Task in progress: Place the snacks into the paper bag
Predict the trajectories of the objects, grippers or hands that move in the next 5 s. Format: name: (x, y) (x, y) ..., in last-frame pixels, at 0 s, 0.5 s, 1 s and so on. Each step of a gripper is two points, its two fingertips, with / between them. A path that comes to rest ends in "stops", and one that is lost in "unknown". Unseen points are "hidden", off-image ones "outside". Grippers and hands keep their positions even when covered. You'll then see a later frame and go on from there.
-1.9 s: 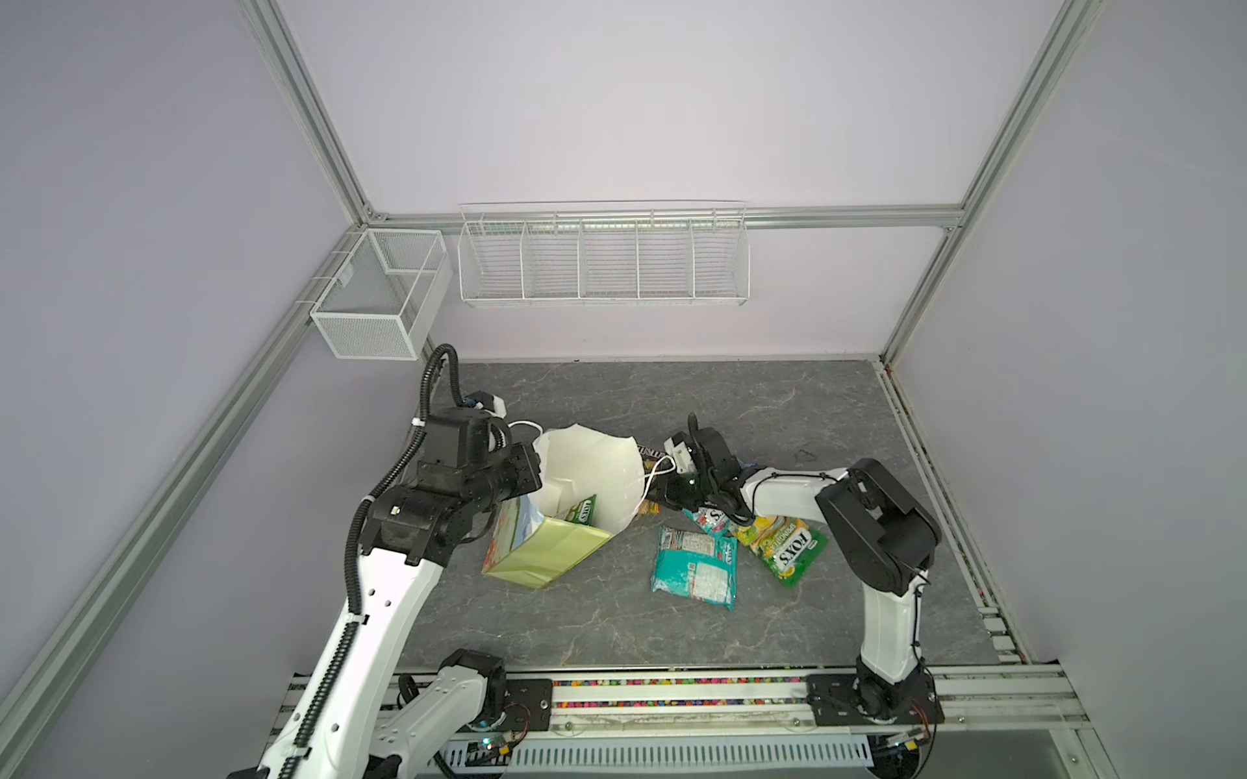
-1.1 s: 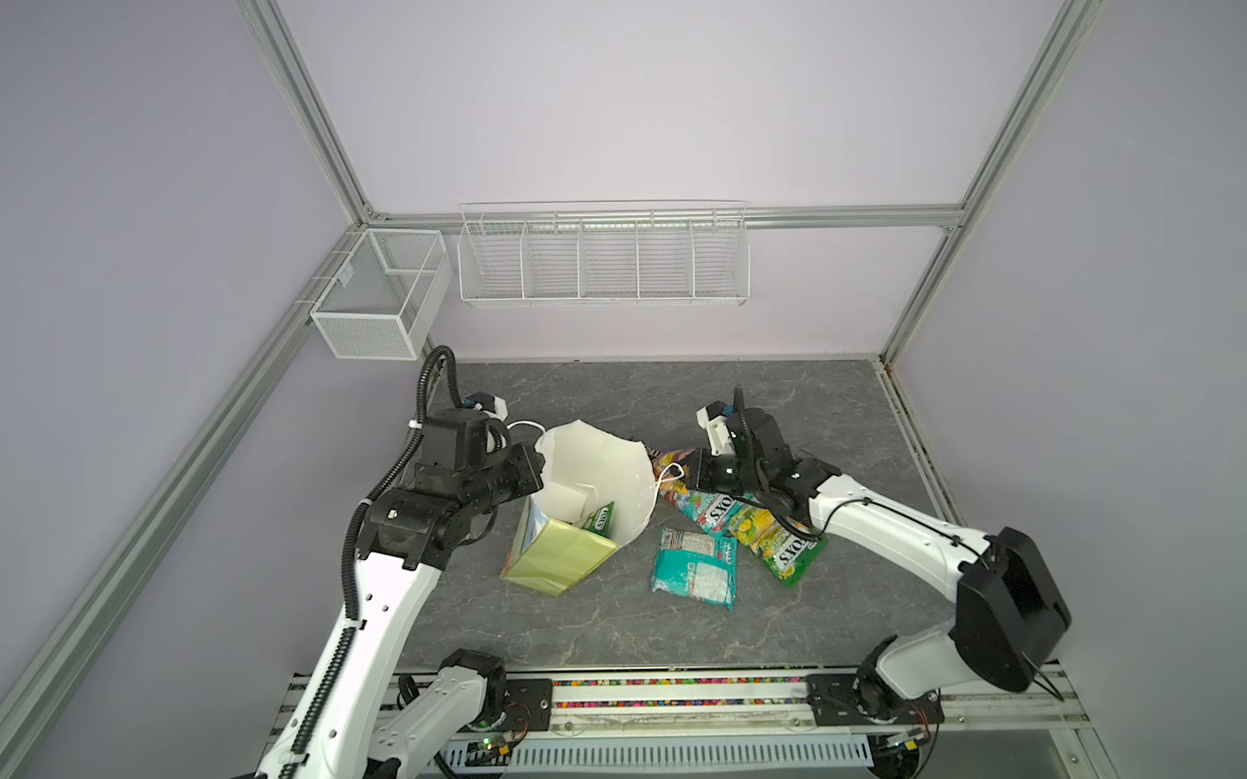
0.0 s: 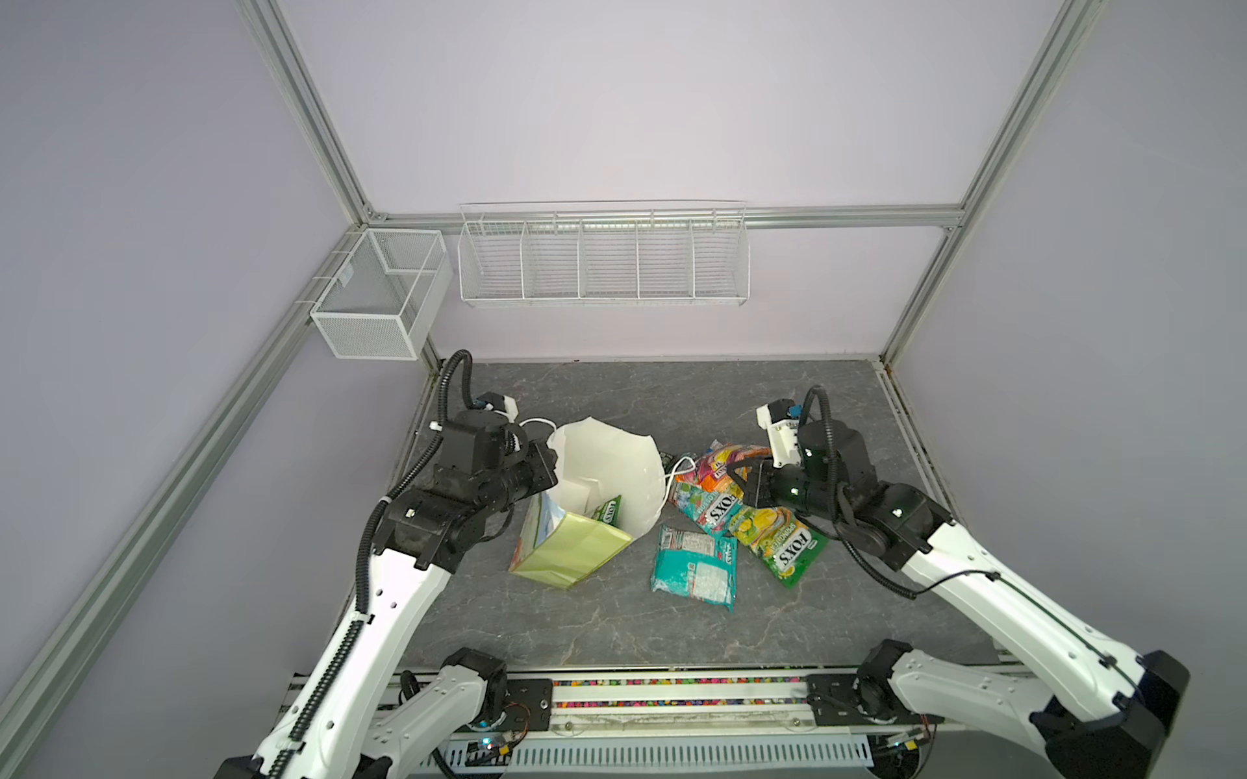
orange and pink snack packet: (717, 475) (725, 474) (731, 472) (734, 468) (728, 466) (713, 462) (684, 463) (656, 473) (640, 479) (623, 483) (608, 485)
robot's right gripper: (729, 466)/(730, 465) (741, 465)/(743, 465) (748, 462)/(750, 462) (753, 464)/(755, 463) (744, 464)/(745, 463) (725, 460)/(726, 459) (695, 462)/(697, 460) (667, 469)/(668, 467) (648, 471)/(650, 469) (629, 471)/(631, 469) (611, 474)/(612, 472)

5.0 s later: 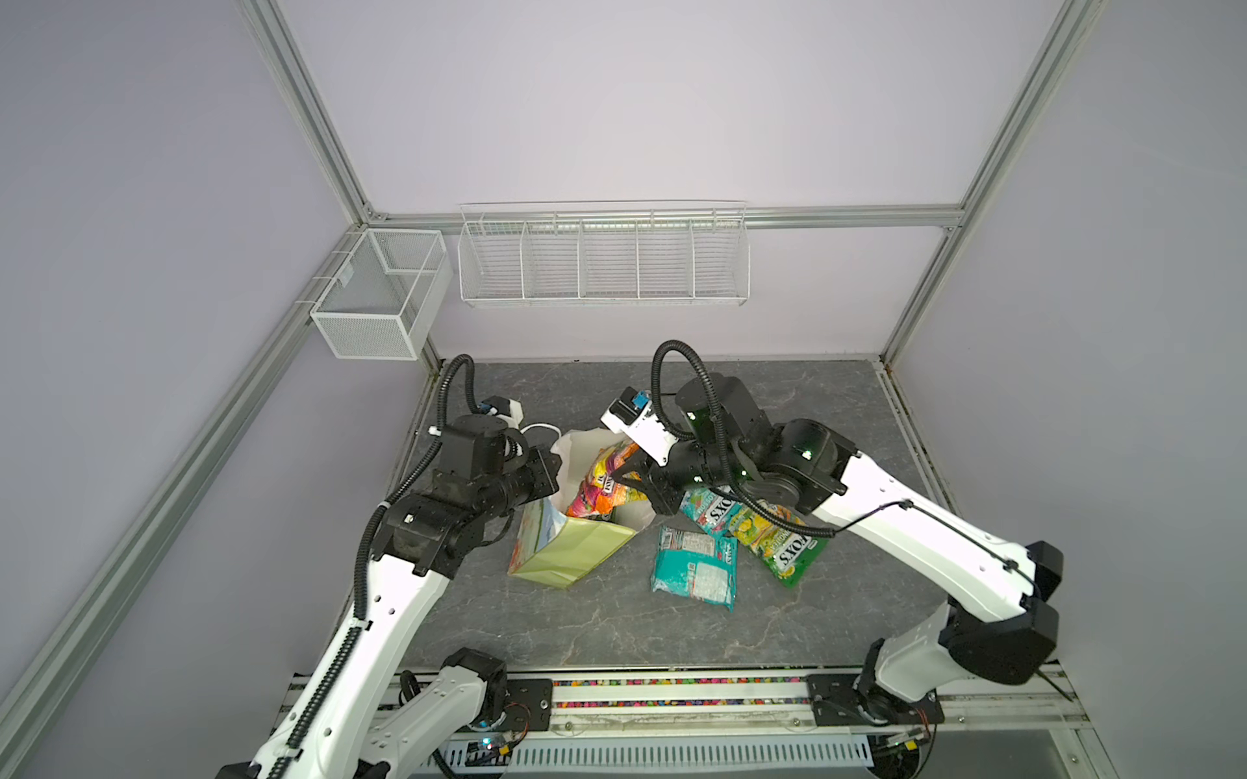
orange and pink snack packet: (608, 485) (600, 487) (597, 490) (595, 494) (592, 497) (590, 499) (588, 502) (589, 510) stops
robot's right gripper: (611, 474)/(612, 472) (600, 476)/(601, 475) (594, 480)/(595, 479) (588, 484)/(589, 482) (581, 489)/(582, 488) (579, 490)/(579, 488) (575, 492)/(576, 491) (572, 496)/(574, 494) (560, 503)/(581, 478) (596, 483)/(621, 455) (654, 469)/(686, 447)

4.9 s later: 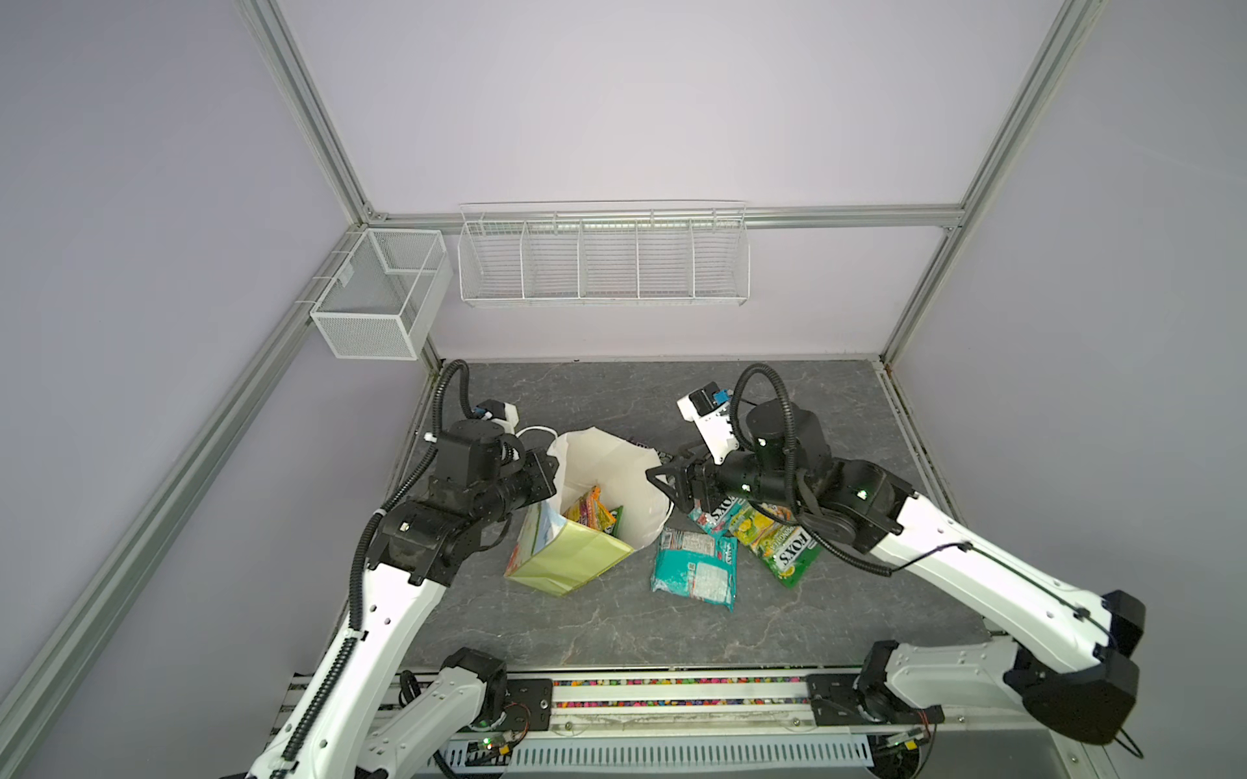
robot's right gripper: (647, 471)/(679, 447) (681, 474)/(717, 456) (707, 486)/(744, 474) (722, 507)/(760, 500) (713, 537)/(747, 536) (713, 545)/(744, 547) (716, 547)/(743, 553) (715, 546)/(737, 553) (712, 539)/(725, 543) (721, 543)/(724, 544) (728, 545)/(729, 545)

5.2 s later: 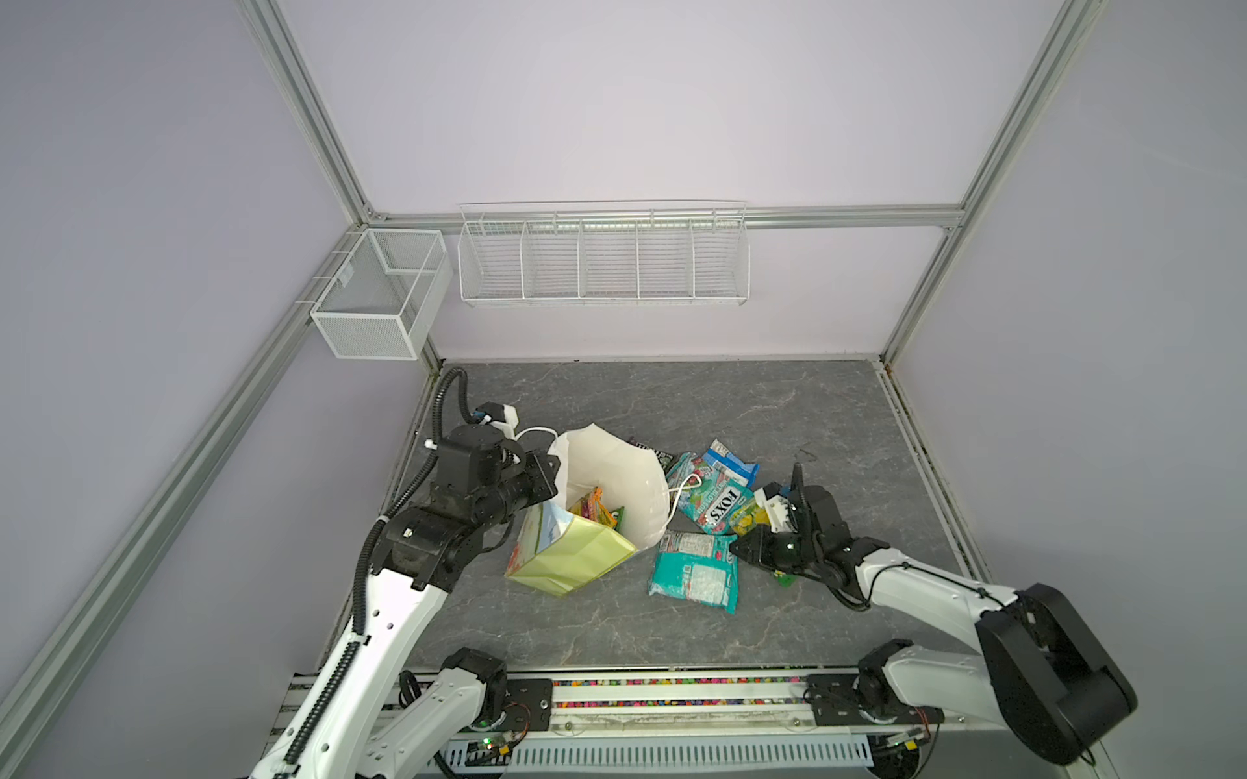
teal snack packet with white label: (696, 571) (699, 569) (708, 566) (727, 561) (744, 551) (750, 534) (757, 517) (760, 501) (761, 490) (754, 482) (736, 479)
robot's right gripper: (729, 545)/(730, 545) (729, 542)/(730, 543) (733, 536)/(733, 536) (742, 530)/(742, 530) (751, 520)/(751, 520) (761, 506)/(761, 505) (772, 486)/(773, 486) (779, 465)/(779, 465) (780, 452)/(780, 451) (771, 444)/(771, 443) (751, 440)/(752, 439)

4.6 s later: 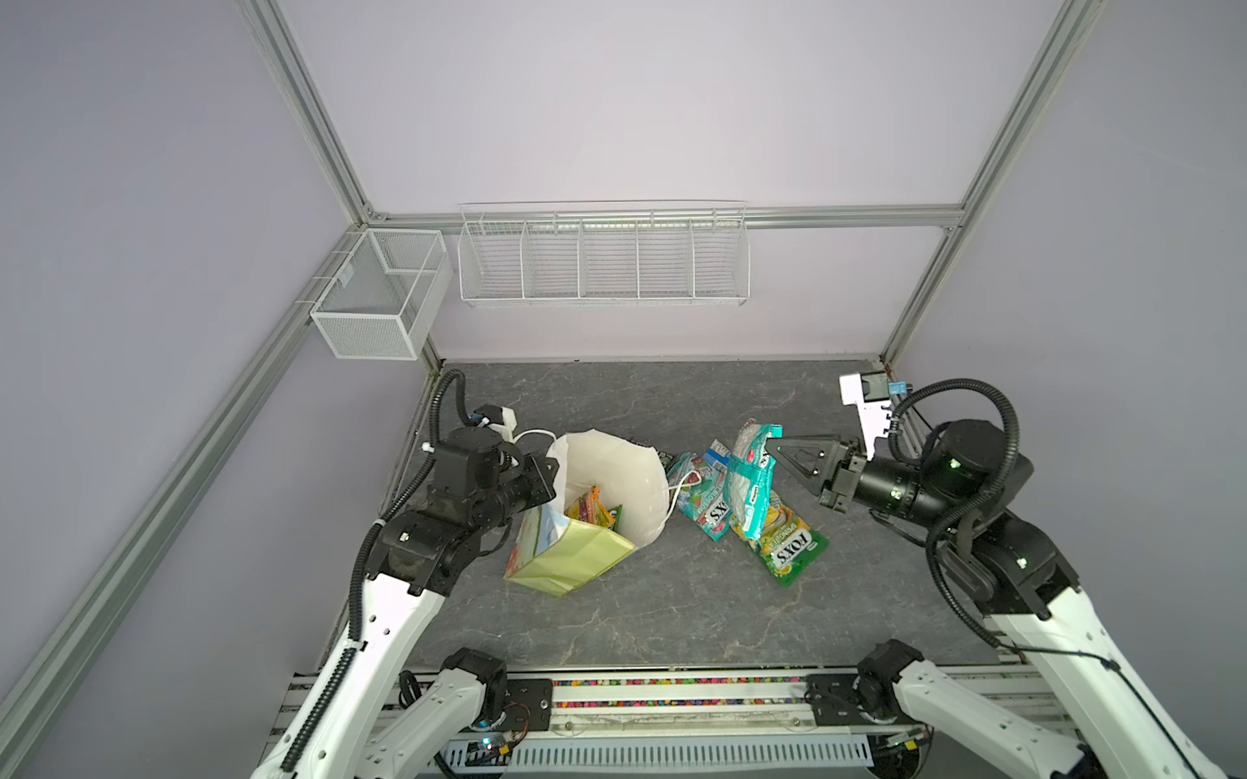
teal snack packet with white label: (752, 481) (734, 479) (714, 477) (693, 478) (670, 482) (645, 488) (623, 492) (608, 498) (596, 501) (589, 502) (586, 504)
robot's right gripper: (770, 443)/(770, 442) (748, 440)/(749, 439) (728, 440)/(728, 440) (703, 438)/(703, 438) (676, 443)/(676, 443) (647, 449)/(647, 449) (622, 453)/(622, 453) (601, 457)/(601, 456) (592, 462)/(593, 461) (582, 465)/(583, 465) (578, 466)/(579, 466)

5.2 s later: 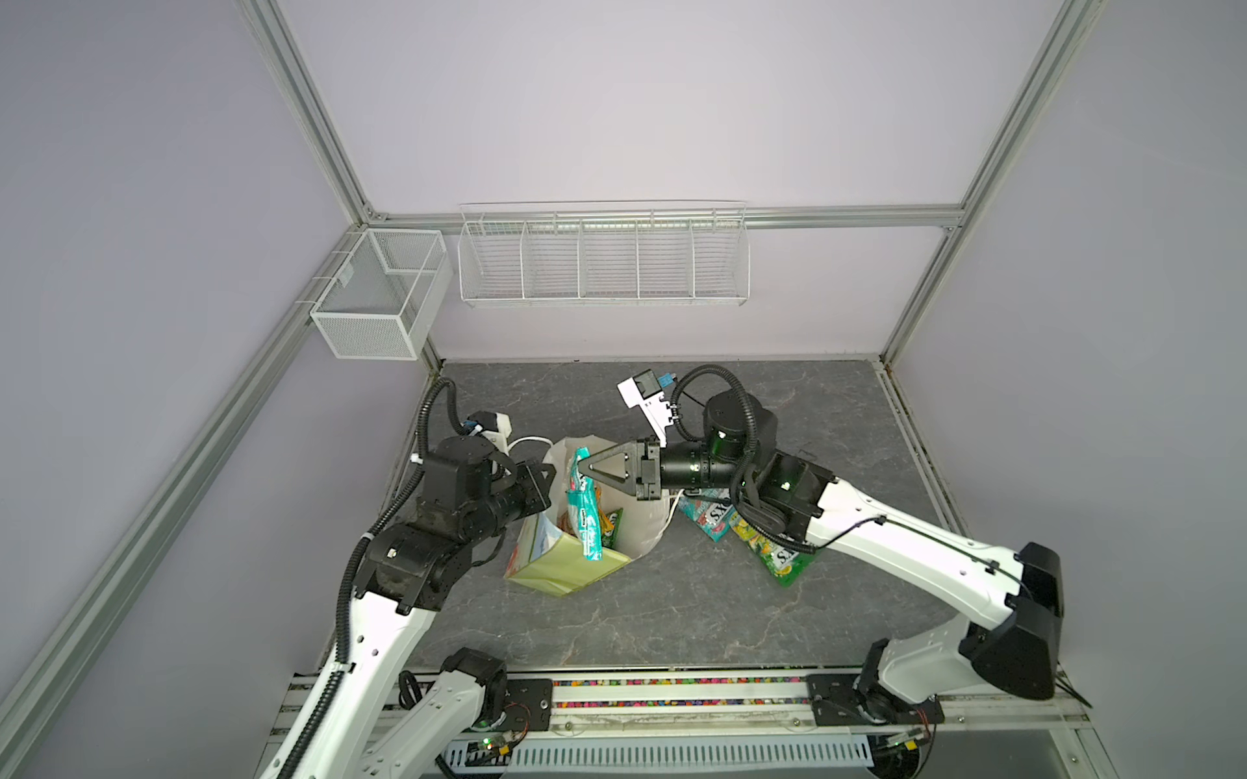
orange and pink snack packet: (586, 520) (586, 520) hidden hidden hidden hidden hidden hidden hidden hidden (631, 512)
robot's right gripper: (577, 466)/(578, 466) (577, 466)/(577, 465) (574, 464)/(578, 460) (580, 469)/(590, 459) (625, 466)/(645, 451) (667, 471)/(697, 461) (688, 489)/(720, 481) (690, 497)/(715, 491) (683, 497)/(690, 494) (683, 491)/(684, 491) (675, 469)/(676, 468)

